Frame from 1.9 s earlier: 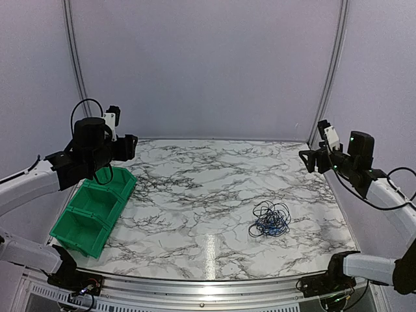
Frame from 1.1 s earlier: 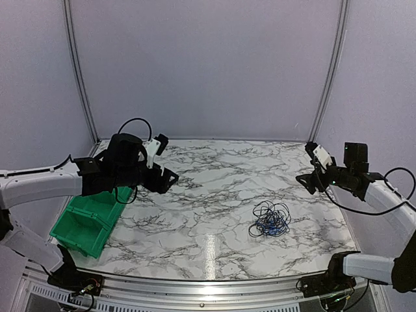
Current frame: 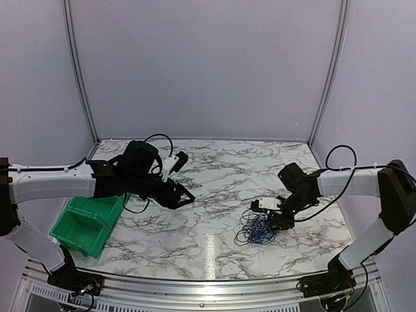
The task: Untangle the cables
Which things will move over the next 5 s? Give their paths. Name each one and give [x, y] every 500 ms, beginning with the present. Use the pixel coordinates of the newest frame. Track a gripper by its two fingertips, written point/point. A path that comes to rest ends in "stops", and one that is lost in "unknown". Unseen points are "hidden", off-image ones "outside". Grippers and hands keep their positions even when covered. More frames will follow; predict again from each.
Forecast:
black cable: [254, 228] [252, 229] [252, 229] [253, 229] [246, 228] [236, 227] [232, 225] [232, 225] [232, 224] [230, 220] [222, 209]
dark coiled cable: [257, 228] [256, 229] [255, 229] [256, 228] [251, 227] [243, 228] [238, 227] [237, 226] [237, 226] [238, 225] [239, 222]
blue cable: [261, 234] [259, 235] [259, 235] [259, 235] [252, 234] [243, 233] [238, 231] [238, 229] [238, 229] [239, 228] [240, 224]
robot's left gripper: [184, 194]/[194, 200] [209, 229]/[219, 233] [226, 245]/[232, 246] [235, 246]/[237, 246] [227, 236]/[227, 236] [209, 222]/[209, 222] [208, 214]/[208, 214] [204, 214]/[209, 214] [204, 216]/[211, 215] [213, 209]/[213, 209] [184, 172]/[184, 172]
robot's right gripper: [268, 229]/[269, 220] [269, 225]/[271, 210] [272, 212]/[275, 198] [272, 212]/[275, 198] [270, 212]/[274, 199] [243, 218]/[243, 203] [222, 231]/[223, 215] [224, 231]/[225, 220] [224, 230]/[225, 219] [224, 230]/[226, 218] [228, 225]/[230, 214]

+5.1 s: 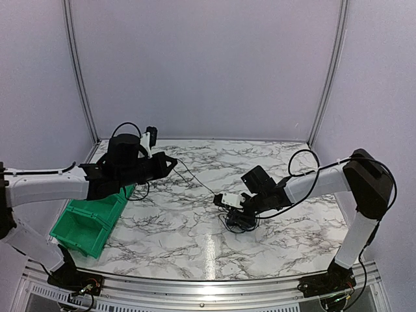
black cable: [218, 203] [190, 167] [167, 139] [155, 127] [156, 125] [137, 120] [182, 171] [205, 203] [198, 214] stops
dark coiled cable: [239, 220] [242, 211] [241, 208] [240, 204] [244, 202] [237, 191] [229, 198] stops
blue cable: [240, 222] [242, 213] [241, 209] [244, 204] [251, 202] [258, 199] [249, 199] stops
robot's left gripper: [175, 162]/[175, 162] [125, 105]/[125, 105] [94, 71]/[95, 71] [75, 52]/[75, 52] [75, 54]/[76, 54] [28, 27]/[29, 27] [131, 128]/[131, 129] [145, 182]/[159, 188] [193, 190]/[203, 196] [210, 188]/[216, 192] [212, 192]/[215, 195]
robot's right gripper: [229, 223]/[231, 213] [235, 215]/[238, 206] [238, 210]/[241, 201] [241, 206]/[246, 195] [248, 207]/[254, 194] [259, 205]/[265, 195] [258, 204]/[263, 192] [249, 202]/[252, 187] [241, 201]/[243, 187] [238, 200]/[240, 187] [237, 201]/[239, 188]

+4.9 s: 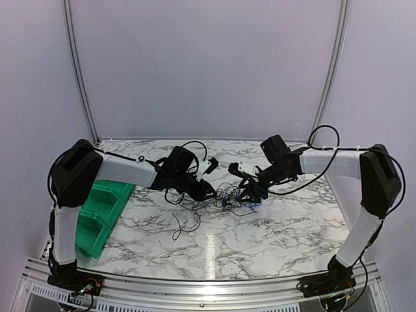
black cable: [198, 214] [198, 214] [195, 214] [172, 178] [181, 192] [195, 223] [189, 225] [181, 226] [148, 179] [142, 173] [144, 166]
dark coiled cable: [229, 198] [229, 198] [226, 198] [174, 159] [193, 172] [216, 215] [217, 218] [216, 218] [238, 206] [246, 200] [246, 199]
blue cable: [248, 201] [248, 201] [246, 201] [246, 198] [250, 198] [250, 200] [250, 201] [250, 202] [259, 195] [264, 190] [266, 190]
robot's left gripper: [211, 192]/[216, 195] [215, 191]/[216, 192] [205, 193]/[205, 193] [169, 138]/[169, 138] [171, 141]/[171, 141] [207, 198]/[207, 198] [202, 210]/[202, 210] [194, 207]/[194, 207] [142, 135]/[142, 135] [142, 137]/[142, 137] [134, 117]/[134, 117]
robot's right gripper: [238, 201]/[240, 188] [230, 196]/[232, 184] [217, 203]/[219, 198] [227, 199]/[229, 194] [242, 184]/[246, 176] [242, 196]/[245, 185] [219, 213]/[221, 200] [221, 214]/[221, 214] [249, 202]/[250, 202] [252, 185]/[258, 172] [266, 186]/[273, 173]

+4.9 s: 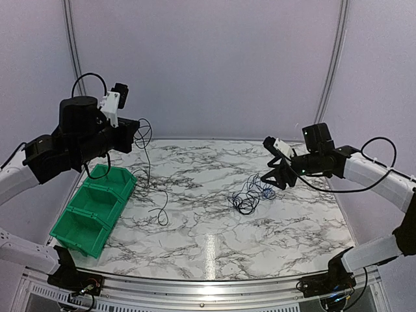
black cable: [148, 170] [128, 151] [118, 151] [113, 164] [112, 177] [114, 179] stops
robot's left gripper: [138, 124]/[138, 124] [116, 92]/[116, 92] [100, 99]/[100, 99] [97, 122]/[97, 122] [100, 151]/[100, 151] [106, 168]/[106, 168] [107, 176]/[112, 176] [101, 160]/[111, 159] [157, 158]/[167, 161] [205, 210]/[216, 214] [210, 212]/[221, 215]
robot's right gripper: [262, 179]/[269, 165] [271, 182]/[278, 169] [270, 186]/[277, 173] [270, 186]/[277, 173] [270, 188]/[276, 175] [269, 190]/[276, 177] [269, 191]/[275, 178] [269, 192]/[275, 179] [267, 197]/[271, 186] [267, 199]/[271, 191] [266, 182]/[272, 174]

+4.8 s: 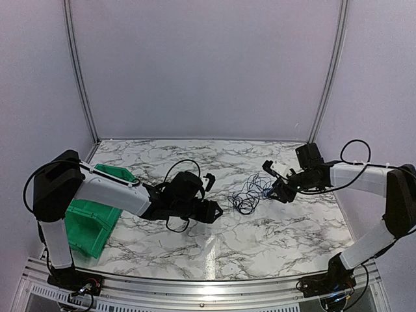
dark coiled cable: [246, 199] [246, 199] [246, 199] [246, 199] [233, 212] [224, 228] [224, 229] [223, 229] [221, 228] [221, 227] [223, 224]
blue cable: [266, 190] [266, 190] [266, 190] [265, 190] [240, 209] [232, 206] [231, 208] [230, 207] [219, 208] [198, 191] [176, 150]
robot's left gripper: [210, 210]/[222, 213] [207, 210]/[218, 212] [205, 210]/[216, 212] [205, 212]/[216, 215] [202, 193]/[216, 197] [205, 199]/[216, 206] [226, 191]/[234, 198] [229, 198]/[229, 198] [209, 200]/[209, 200] [193, 183]/[193, 183] [157, 106]/[157, 106]
robot's right gripper: [267, 195]/[273, 186] [269, 182]/[274, 176] [270, 184]/[275, 177] [271, 183]/[271, 183] [242, 204]/[242, 204] [239, 190]/[239, 190] [240, 192]/[240, 192] [239, 204]/[239, 188] [227, 221]/[227, 198] [219, 227]/[219, 218] [223, 220]/[224, 212]

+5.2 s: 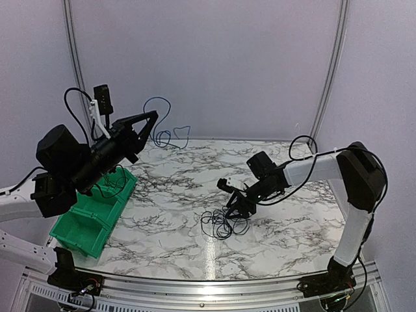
blue cable: [166, 129] [180, 161] [196, 166] [201, 149] [201, 147] [203, 153] [207, 157] [206, 179] [215, 202] [210, 213] [206, 212]
robot's left gripper: [156, 114]/[156, 114] [177, 141]/[177, 141] [194, 149]/[194, 149] [196, 133]/[196, 133] [195, 130]/[195, 130] [200, 133]/[200, 133] [202, 135]/[202, 135] [197, 139]/[206, 139] [170, 191]/[180, 193] [175, 215]/[184, 216] [190, 220]/[198, 221]
robot's right gripper: [227, 216]/[228, 206] [234, 190]/[234, 166] [225, 195]/[224, 171] [214, 197]/[210, 181] [218, 190]/[216, 171] [218, 184]/[218, 162] [214, 178]/[214, 172] [216, 177]/[216, 177] [220, 191]/[220, 190] [216, 198]/[216, 197] [213, 197]/[213, 196]

